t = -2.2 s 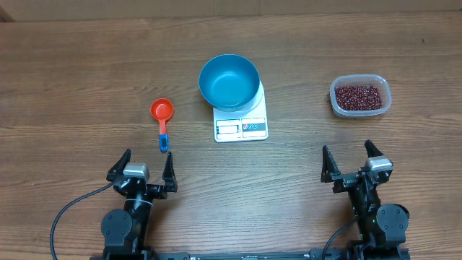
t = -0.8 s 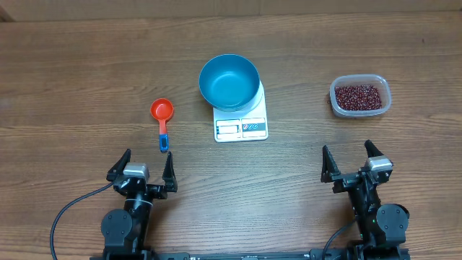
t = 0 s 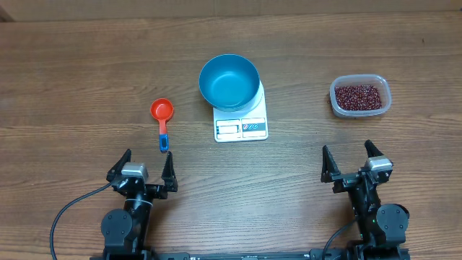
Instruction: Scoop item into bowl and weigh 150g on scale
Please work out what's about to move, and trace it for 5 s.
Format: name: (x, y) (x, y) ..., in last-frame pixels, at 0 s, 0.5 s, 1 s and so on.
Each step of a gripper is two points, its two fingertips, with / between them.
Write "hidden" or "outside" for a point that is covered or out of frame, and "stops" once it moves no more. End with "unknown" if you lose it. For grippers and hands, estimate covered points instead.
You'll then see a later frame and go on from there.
robot's left gripper: (131, 151)/(169, 153) (131, 151)/(169, 153) (132, 154)/(170, 156) (128, 157)/(167, 159) (129, 146)/(168, 146) (130, 131)/(168, 130) (131, 123)/(168, 122) (126, 127)/(162, 124) (122, 119)/(159, 117) (126, 119)/(161, 119) (129, 119)/(163, 118)

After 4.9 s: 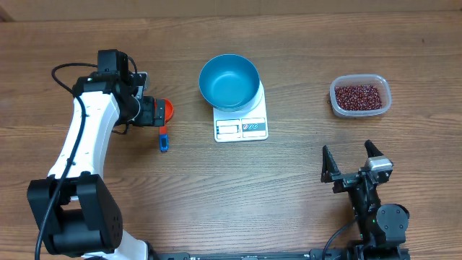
robot's left gripper: (129, 120)/(163, 118) (129, 119)/(163, 118) (129, 117)/(163, 116) (132, 118)/(165, 116) (131, 117)/(164, 115) (129, 115)/(162, 111) stops

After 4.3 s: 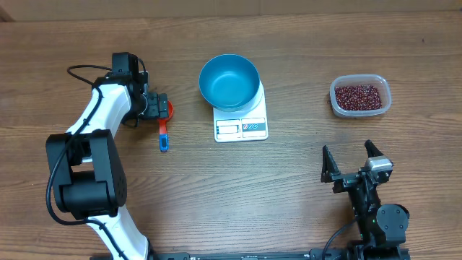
red measuring scoop with blue handle tip: (162, 121) (162, 121) (162, 121) (162, 121) (160, 122) (158, 126) (155, 112) (152, 96) (157, 94) (178, 116) (200, 128)
robot's left gripper: (133, 115)/(164, 111) (133, 114)/(164, 110) (134, 117)/(165, 113) (136, 117)/(163, 113) (145, 116)/(154, 115) (150, 116)/(150, 116) (144, 109)/(145, 108) (139, 88)/(139, 88) (139, 91)/(139, 91) (156, 115)/(156, 115) (174, 121)/(174, 121)

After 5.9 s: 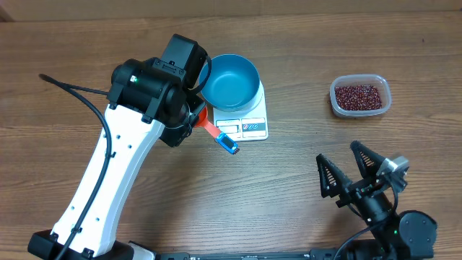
red measuring scoop with blue handle tip: (209, 126) (210, 124) (213, 120) (224, 117) (245, 116) (265, 116) (275, 116) (278, 116) (281, 117) (285, 119) (286, 119)
robot's left gripper: (185, 125)/(185, 125) (186, 124)/(186, 124) (189, 122)/(189, 122) (200, 120)/(200, 119) (225, 123)/(225, 123) (248, 120)/(248, 120) (258, 127)/(259, 126) (260, 127)/(260, 127) (260, 128)/(260, 127) (266, 130)/(266, 130) (266, 130)/(266, 129)
robot's right gripper: (320, 157)/(351, 143) (300, 134)/(323, 122) (290, 125)/(299, 132) (289, 126)/(292, 135) (288, 127)/(291, 137) (288, 130)/(289, 136) (289, 127)/(290, 134) (292, 118)/(293, 129) (293, 117)/(294, 124) stops

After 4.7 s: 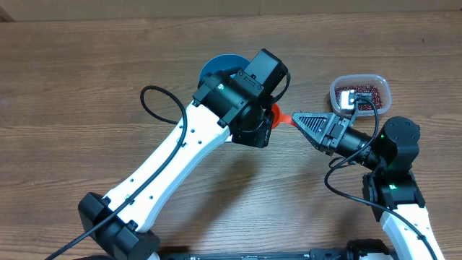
robot's left gripper: (266, 130)/(266, 130) (266, 130)/(266, 129) (261, 147)/(269, 111) (256, 151)/(268, 111) (245, 144)/(270, 111) (242, 141)/(272, 113) stops
robot's right gripper: (294, 118)/(295, 121) (295, 120)/(295, 120) (295, 120)/(295, 120) (296, 121)/(296, 121) (300, 121)/(300, 121) (300, 122)/(300, 122) (296, 126)/(296, 126) stops

